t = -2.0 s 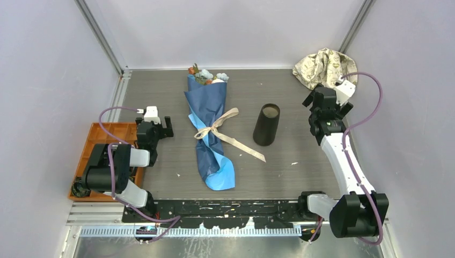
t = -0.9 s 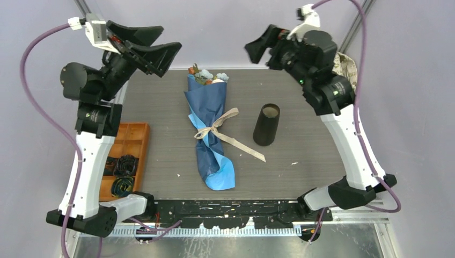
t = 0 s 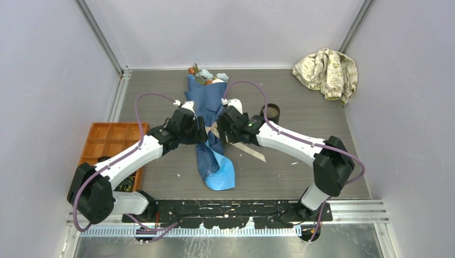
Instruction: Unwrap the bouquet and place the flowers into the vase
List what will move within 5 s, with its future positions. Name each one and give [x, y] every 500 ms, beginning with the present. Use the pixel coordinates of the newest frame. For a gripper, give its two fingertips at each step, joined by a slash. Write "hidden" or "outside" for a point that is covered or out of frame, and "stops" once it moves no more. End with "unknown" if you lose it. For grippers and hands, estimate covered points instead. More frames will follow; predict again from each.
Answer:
bouquet in blue wrapping paper: [210, 127] [210, 126] [210, 126] [210, 126] [210, 126] [211, 125] [212, 125] [213, 124] [218, 122] stops
beige ribbon: [225, 135] [227, 136] [227, 136] [228, 136] [228, 136] [228, 136] [228, 136] [228, 135] [228, 123] [237, 115] [240, 111]
robot's left gripper: [195, 137]/[207, 136] [201, 153]/[210, 152] [201, 156]/[208, 155] [201, 156]/[208, 155] [201, 156]/[208, 155] [201, 156]/[207, 155] [204, 155]/[209, 154] [204, 154]/[210, 153] [207, 153]/[212, 152] [209, 150]/[214, 149] [203, 155]/[210, 155]
robot's right gripper: [225, 139]/[241, 135] [223, 139]/[238, 136] [221, 137]/[234, 134] [221, 139]/[231, 136] [221, 140]/[228, 139] [224, 140]/[224, 140] [229, 126]/[230, 126] [232, 128]/[232, 128] [240, 90]/[241, 90] [260, 75]/[260, 75] [266, 67]/[266, 67]

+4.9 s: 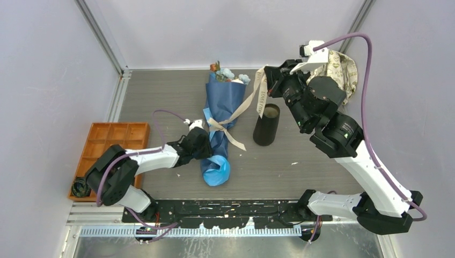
beige ribbon: [240, 110] [240, 116] [242, 118] [241, 118] [241, 118] [242, 118] [242, 118] [248, 137] [246, 138] [243, 138] [242, 137]
robot's left gripper: [207, 152]/[212, 152] [204, 151]/[218, 151] [215, 147]/[229, 148] [218, 144]/[233, 144] [230, 142]/[242, 143] [231, 143]/[242, 144] [229, 143]/[237, 144] [229, 142]/[229, 142] [221, 141]/[221, 141] [196, 129]/[197, 129] [184, 134]/[185, 134]
robot's right gripper: [267, 67]/[267, 67] [259, 72]/[259, 72] [259, 74]/[259, 74] [258, 75]/[258, 75] [259, 74]/[259, 74] [260, 74]/[261, 74] [260, 75]/[261, 75] [255, 78]/[267, 77] [249, 82]/[265, 81] [234, 115]/[244, 113] [220, 143]/[226, 142]

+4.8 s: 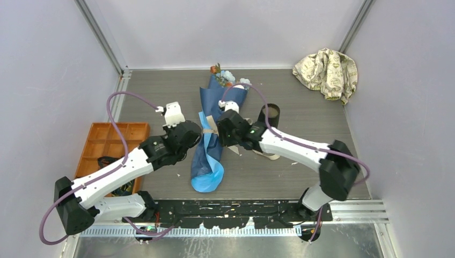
bouquet in blue wrapping paper: [217, 125] [219, 123] [220, 119] [222, 115] [225, 112] stops
robot's left gripper: [185, 131]/[185, 130] [186, 142]/[187, 142] [195, 151]/[195, 151] [206, 153]/[207, 153] [216, 144]/[216, 144] [218, 140]/[219, 140] [201, 133]/[205, 132] [207, 125]/[210, 125] [211, 113]/[215, 113] [214, 115]/[219, 114] [216, 117]/[216, 117]
robot's right gripper: [221, 139]/[228, 138] [218, 142]/[223, 140] [222, 134]/[224, 133] [224, 131]/[224, 131] [225, 115]/[225, 115] [228, 93]/[228, 92] [227, 101]/[236, 99] [228, 109]/[236, 107] [226, 110]/[236, 109] [225, 115]/[234, 114] [224, 116]/[234, 115]

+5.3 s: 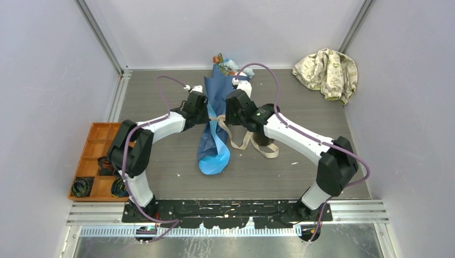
bouquet in blue wrapping paper: [223, 113] [222, 113] [222, 113] [222, 114] [222, 114] [222, 113] [224, 114] [225, 114] [225, 114] [226, 115] [229, 120]
robot's left gripper: [207, 118]/[207, 118] [205, 121]/[205, 121] [209, 118]/[210, 118] [215, 114]/[218, 113] [211, 119]/[217, 119] [212, 122]/[220, 121] [215, 122]/[215, 122] [209, 110]/[209, 110] [216, 115]/[222, 114] [217, 117]/[224, 116] [222, 132]/[225, 131]
robot's right gripper: [228, 117]/[237, 117] [224, 130]/[233, 129] [230, 142]/[232, 142] [236, 139]/[236, 139] [239, 136]/[239, 136] [238, 137]/[238, 137] [238, 138]/[238, 138] [241, 140]/[241, 140] [241, 145]/[244, 145] stops

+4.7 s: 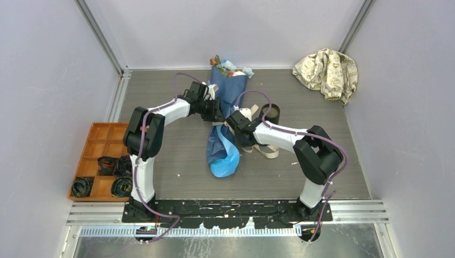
bouquet in blue wrapping paper: [227, 115] [230, 123] [233, 132] [233, 127] [231, 120] [231, 119] [231, 119] [231, 119] [232, 119] [232, 122] [234, 122]
robot's left gripper: [219, 122]/[225, 121] [223, 136]/[226, 135] [227, 138]/[227, 138] [229, 136]/[229, 136] [221, 136]/[222, 135] [218, 135]/[220, 134] [218, 113]/[222, 112] [221, 119]/[227, 120] [227, 123]/[231, 124] [229, 131]/[230, 131] [232, 130]/[232, 131]
robot's right gripper: [241, 145]/[244, 145] [242, 143]/[245, 143] [241, 142]/[243, 142] [237, 135]/[240, 135] [242, 130]/[245, 130] [245, 134]/[248, 134] [241, 128]/[245, 129] stops

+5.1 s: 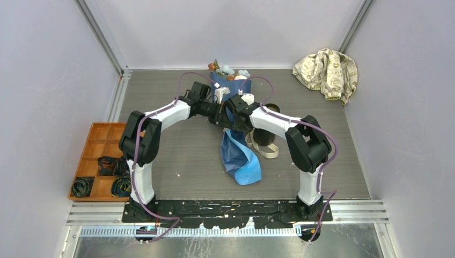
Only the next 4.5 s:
bouquet in blue wrapping paper: [235, 122] [236, 120] [236, 120] [226, 102] [225, 113] [227, 119] [226, 116] [212, 103] [208, 106] [210, 112]
beige ribbon: [252, 138] [252, 136] [252, 137] [248, 128] [247, 131] [246, 132] [248, 131] [239, 125] [236, 126] [237, 129]
robot's left gripper: [232, 127]/[232, 127] [232, 119]/[232, 119] [231, 117]/[232, 117] [217, 89]/[217, 89] [216, 93]/[217, 93] [219, 106]/[219, 106] [220, 101]/[220, 101] [199, 81]/[200, 81] [202, 89]/[202, 89] [208, 89]/[208, 89]
robot's right gripper: [240, 129]/[246, 129] [240, 117]/[247, 118] [233, 126]/[239, 127] [236, 131]/[241, 132] [238, 131]/[244, 131] [234, 117]/[242, 118] [227, 132]/[234, 132] [233, 135]/[240, 136] [226, 118]/[233, 119] [210, 108]/[218, 109]

